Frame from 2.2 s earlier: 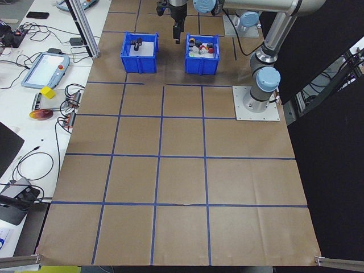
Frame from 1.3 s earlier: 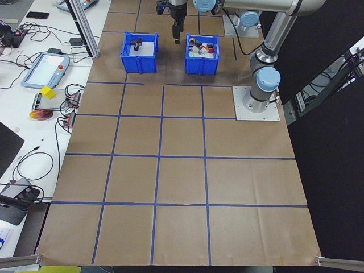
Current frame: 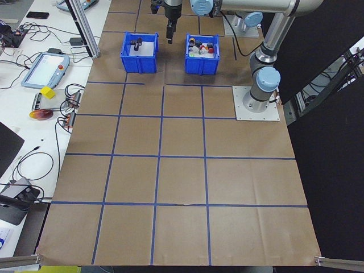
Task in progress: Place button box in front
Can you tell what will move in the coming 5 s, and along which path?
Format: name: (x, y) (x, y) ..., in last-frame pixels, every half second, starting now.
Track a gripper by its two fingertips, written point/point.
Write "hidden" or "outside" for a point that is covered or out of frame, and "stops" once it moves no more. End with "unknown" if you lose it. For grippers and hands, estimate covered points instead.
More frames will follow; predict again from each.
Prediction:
blue bin with many colourful buttons: (202, 55) (202, 55) (202, 55) (202, 55) (202, 55) (202, 55) (202, 55) (202, 55) (199, 54) (185, 51) (171, 49)
blue bin with few dark buttons: (140, 53) (140, 53) (140, 53) (140, 53) (139, 53) (139, 53) (134, 38) (132, 22) (136, 6) (149, 4) (162, 2)
left gripper: outside outside (143, 33)/(159, 33) (146, 37)/(158, 38) (150, 42)/(158, 42) (153, 46)/(157, 46) (149, 31)/(153, 31) (146, 20)/(150, 20) outside outside outside
right gripper: (169, 44)/(170, 39) (183, 41)/(191, 41) (196, 39)/(211, 44) (202, 42)/(214, 45) (208, 44)/(218, 47) (214, 47)/(221, 48) (215, 48)/(220, 48) (216, 48)/(220, 48) (214, 47)/(217, 48) (200, 45)/(204, 46) (186, 43)/(190, 43)

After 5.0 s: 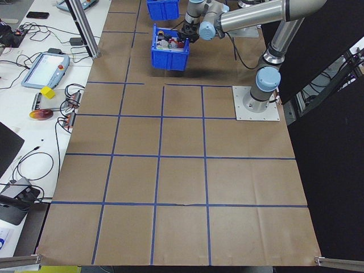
blue bin with many colourful buttons: (170, 48) (159, 50) (147, 51) (141, 52) stops
blue bin with few dark buttons: (163, 2) (168, 2) (174, 3) (179, 7) (184, 15) (189, 23) (191, 30) (193, 38) (195, 44) (196, 47) (196, 47)
left gripper: outside outside outside outside outside (202, 18)/(205, 18) (204, 25)/(208, 25) (207, 31)/(211, 31) (208, 37)/(213, 37) (205, 39)/(214, 39) (197, 28)/(208, 28)
right gripper: (185, 43)/(189, 43) (173, 44)/(177, 44) (161, 45)/(165, 45) (156, 43)/(161, 44) (158, 39)/(167, 41) (160, 34)/(173, 37) (170, 38)/(178, 38) (181, 42)/(184, 38) (187, 44)/(187, 39) stops

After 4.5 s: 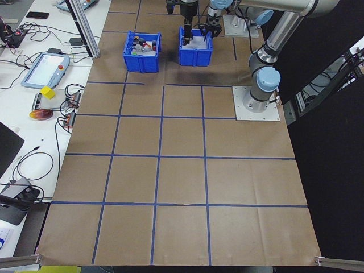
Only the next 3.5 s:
left gripper: (205, 40)/(214, 40) (197, 28)/(208, 29) (192, 20)/(205, 21) outside outside outside outside outside

